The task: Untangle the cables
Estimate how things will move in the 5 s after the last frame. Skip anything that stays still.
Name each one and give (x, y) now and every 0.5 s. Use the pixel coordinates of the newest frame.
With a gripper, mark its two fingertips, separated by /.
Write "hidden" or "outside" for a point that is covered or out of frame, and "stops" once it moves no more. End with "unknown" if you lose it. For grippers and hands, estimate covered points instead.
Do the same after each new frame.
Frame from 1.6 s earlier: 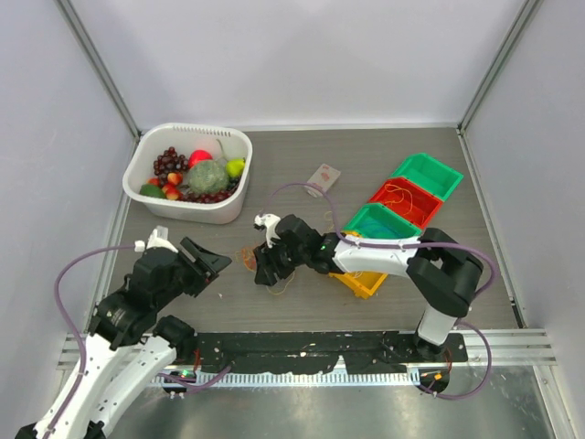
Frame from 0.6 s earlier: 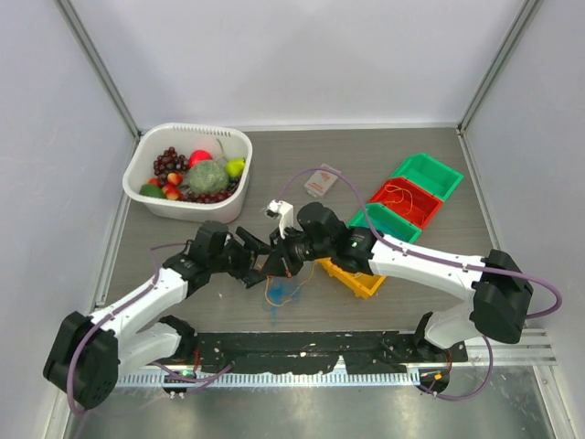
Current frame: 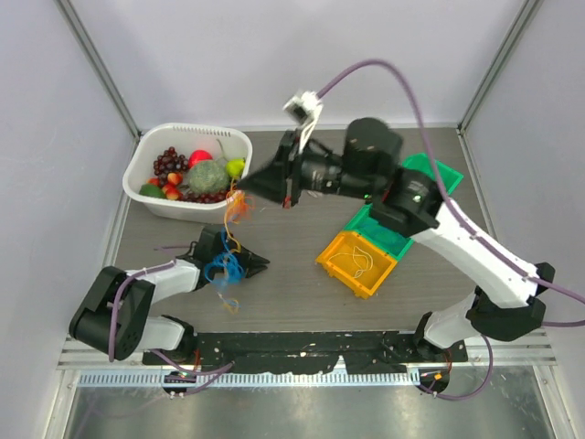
yellow cable: (232, 232) (236, 231) (240, 229) (255, 225) (261, 193) (259, 201) (255, 223) (254, 222) (254, 221) (254, 220) (259, 202)
orange cable: (239, 207) (246, 207) (252, 207) (254, 201) (273, 179) (270, 188) (266, 216) (262, 217) (261, 211) (261, 218) (253, 239)
blue cable: (224, 269) (233, 263) (243, 257) (264, 239) (255, 260) (258, 280) (265, 291) (265, 291) (265, 291) (265, 291) (266, 284)
robot's left gripper: (265, 265)/(267, 261) (241, 240)/(252, 228) (241, 224)/(253, 220) (253, 216)/(256, 216) (241, 252)/(242, 252) (233, 239)/(248, 232) (243, 211)/(248, 206) (253, 198)/(253, 197) (247, 201)/(245, 199) (254, 200)/(255, 200) (246, 222)/(246, 221)
robot's right gripper: (238, 185)/(238, 185) (241, 168)/(241, 168) (242, 188)/(242, 188) (238, 184)/(238, 184) (260, 126)/(260, 126) (250, 170)/(250, 170) (249, 175)/(249, 175) (248, 175)/(248, 175) (250, 177)/(250, 177) (250, 177)/(250, 176) (259, 161)/(259, 161)

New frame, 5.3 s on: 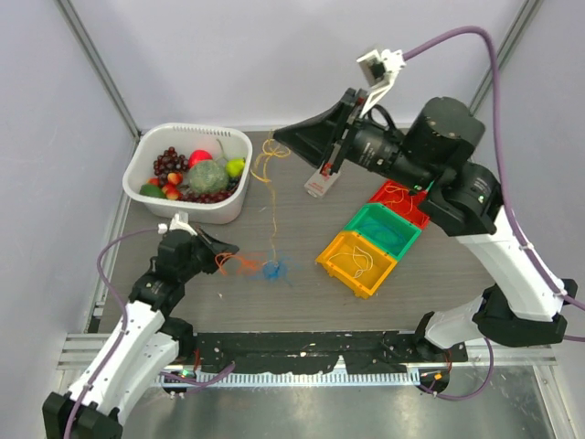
yellow cable: (269, 179) (269, 175) (269, 171) (264, 149) (298, 109) (343, 135) (373, 166) (404, 174) (406, 177) (400, 174) (406, 176)
blue cable: (273, 271) (275, 264) (277, 258) (279, 253) (273, 269) (270, 281) stops
robot's left gripper: (236, 248)/(236, 248) (224, 262)/(232, 257) (238, 220)/(251, 226) (286, 195)/(295, 202) (264, 251)/(266, 251) (244, 236)/(256, 236) (254, 227)/(270, 224) (267, 207)/(285, 209) (268, 212)/(287, 216) stops
robot's right gripper: (276, 132)/(276, 132) (294, 111)/(294, 111) (282, 118)/(282, 118) (261, 113)/(261, 113) (330, 27)/(330, 27) (366, 65)/(366, 65) (407, 103)/(407, 103) (434, 112)/(434, 112) (463, 75)/(463, 75) (445, 120)/(445, 120) (465, 91)/(465, 91)

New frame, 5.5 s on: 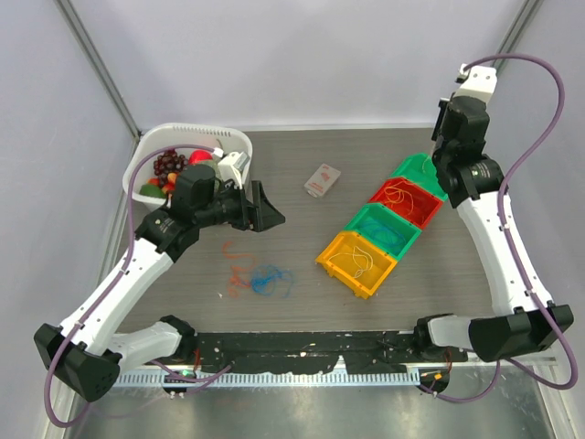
yellow cable: (406, 183) (406, 201) stops
robot's left gripper: (266, 214)/(284, 217) (264, 219)/(284, 221) (258, 225)/(278, 226) (225, 240)/(247, 231) (227, 282)/(244, 268) (236, 285)/(245, 278) (232, 282)/(245, 272) (225, 269)/(241, 258) (230, 239)/(246, 232) (229, 272)/(247, 262) (233, 277)/(240, 274)
robot's right gripper: (457, 118)/(457, 118) (411, 179)/(411, 179) (396, 194)/(397, 195) (383, 184)/(401, 185) (272, 263)/(285, 256) (281, 307)/(292, 294) (282, 300)/(289, 287) (284, 291)/(284, 291) (276, 222)/(276, 222) (274, 267)/(287, 259) (253, 273)/(266, 266)

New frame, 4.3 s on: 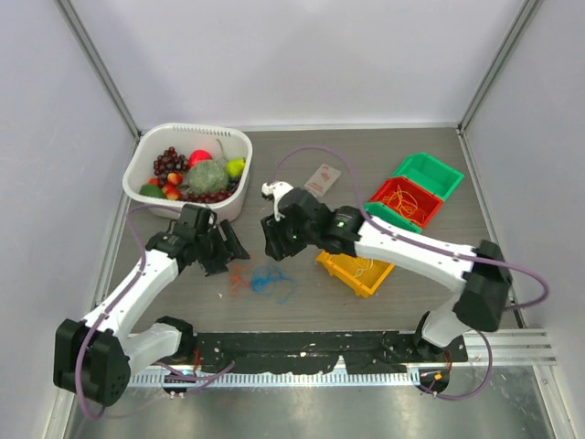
orange cable: (239, 273) (240, 274) (240, 275) (242, 276) (243, 273) (238, 247) (233, 221) (229, 174) (234, 173) (241, 183) (267, 167)
blue cable: (271, 283) (271, 285) (272, 286) (276, 289) (283, 290) (285, 287) (288, 283) stops
robot's left gripper: (228, 268)/(248, 256) (235, 279)/(239, 277) (212, 275)/(230, 262) (215, 263)/(229, 251) (220, 251)/(221, 251) (189, 181)/(189, 181) (174, 137)/(174, 137) (209, 138)/(209, 137) (219, 135)/(219, 135) (222, 132)/(222, 132) (219, 183)/(227, 174)
robot's right gripper: (268, 253)/(280, 245) (263, 273)/(276, 266) (244, 267)/(253, 262) (261, 284)/(266, 281) (270, 287)/(274, 284) (278, 282)/(282, 279) (243, 225)/(260, 211) (234, 194)/(248, 177) (229, 187)/(245, 175) (232, 180)/(232, 180) (250, 154)/(250, 154)

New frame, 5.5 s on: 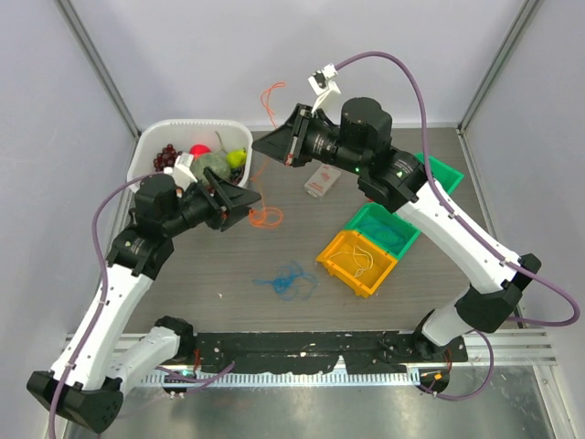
orange cable: (266, 168) (265, 150) (270, 148) (272, 150) (272, 146) (282, 138) (291, 131) (295, 127) (296, 138) (289, 174) (303, 172)
robot's left gripper: (252, 208)/(260, 195) (272, 218)/(281, 207) (253, 204)/(262, 194) (260, 188)/(263, 185) (256, 196)/(258, 194) (245, 210)/(246, 210) (228, 246)/(244, 235) (217, 255)/(240, 240) (224, 238)/(245, 230) (241, 229)/(252, 229) (236, 238)/(250, 232)
robot's right gripper: (254, 145)/(254, 145) (255, 137)/(256, 137) (256, 129)/(257, 129) (256, 129)/(257, 129) (259, 120)/(259, 120) (254, 112)/(254, 112) (293, 70)/(293, 70) (297, 68)/(297, 68) (317, 71)/(317, 71) (285, 132)/(285, 132) (295, 128)/(295, 128)

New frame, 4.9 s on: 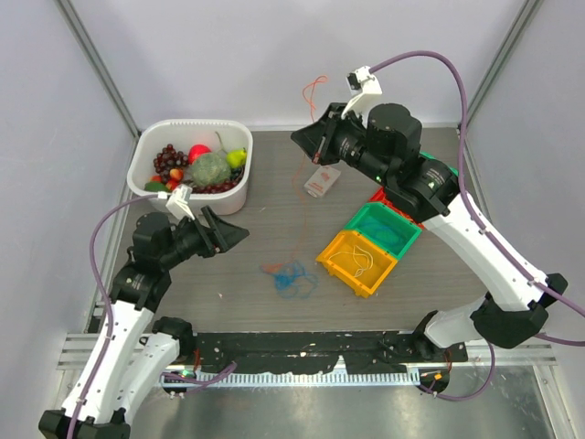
orange cable: (300, 181) (312, 140) (325, 142) (335, 134) (343, 123) (351, 112) (354, 121) (356, 131) (370, 125) (395, 115) (437, 109)
blue cable: (292, 279) (299, 272) (305, 263) (302, 264) (298, 268) (293, 272) stops
robot's left gripper: (233, 235)/(248, 230) (238, 244)/(252, 234) (245, 239)/(260, 231) (277, 241)/(296, 244) (316, 241)/(316, 241) (295, 257)/(295, 257) (278, 259)/(283, 260) (265, 254)/(281, 258) (261, 251)/(278, 256) stops
robot's right gripper: (294, 135)/(295, 135) (315, 54)/(315, 54) (351, 5)/(351, 6) outside outside outside outside outside outside outside outside

